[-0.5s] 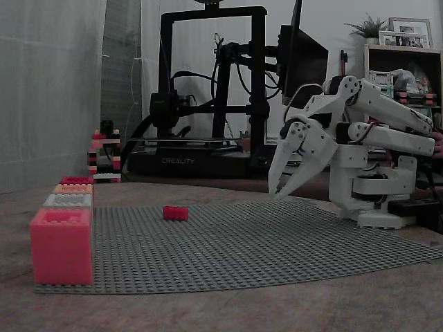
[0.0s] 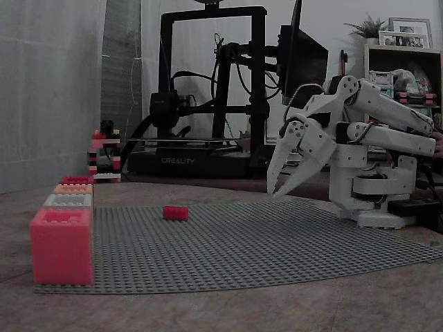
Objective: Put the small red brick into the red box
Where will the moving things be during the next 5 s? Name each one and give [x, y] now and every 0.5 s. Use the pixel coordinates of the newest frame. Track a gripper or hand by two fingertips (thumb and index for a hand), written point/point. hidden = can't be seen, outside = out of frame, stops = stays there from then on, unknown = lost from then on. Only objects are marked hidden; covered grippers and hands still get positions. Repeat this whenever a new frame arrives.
small red brick: [176, 213] [176, 213] [176, 213] [176, 213] [176, 213] [163, 202] [132, 176] [107, 154] hidden hidden hidden
human hand on the left: outside outside [366, 140]/[361, 144] [362, 141]/[358, 144] [361, 140]/[357, 143] [355, 138]/[351, 142] [341, 132]/[338, 136] [329, 127]/[327, 132] [326, 130]/[324, 136] [337, 128]/[335, 135] [371, 118]/[366, 130]
human hand on the right: [433, 143]/[431, 135] [426, 131]/[425, 121] [418, 119]/[419, 108] [409, 112]/[411, 101] [403, 110]/[405, 100] [400, 110]/[401, 101] [395, 112]/[396, 102] [390, 114]/[391, 105] [387, 118]/[388, 110] [395, 118]/[396, 110] [422, 113]/[422, 104]
gripper: [273, 197]/[273, 197] [266, 193]/[266, 193] [226, 176]/[226, 176] [201, 192]/[195, 193] [185, 208]/[177, 208] [182, 213]/[175, 214] [165, 207]/[162, 206] [102, 159]/[99, 156] [82, 166]/[79, 162] [83, 175]/[74, 166] [133, 151]/[133, 151]

